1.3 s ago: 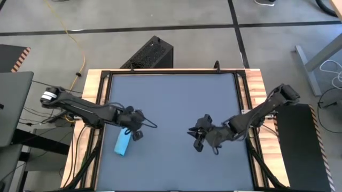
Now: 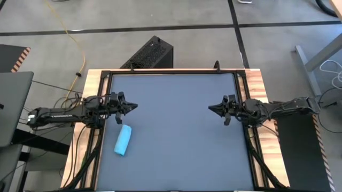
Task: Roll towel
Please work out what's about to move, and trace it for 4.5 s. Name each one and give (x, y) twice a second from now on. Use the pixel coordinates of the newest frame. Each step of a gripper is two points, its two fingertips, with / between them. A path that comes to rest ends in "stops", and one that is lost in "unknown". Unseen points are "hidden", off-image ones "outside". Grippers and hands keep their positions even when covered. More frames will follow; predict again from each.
robot's right gripper: (208, 107)/(208, 107) (214, 102)/(214, 102) (212, 103)/(212, 102) stops

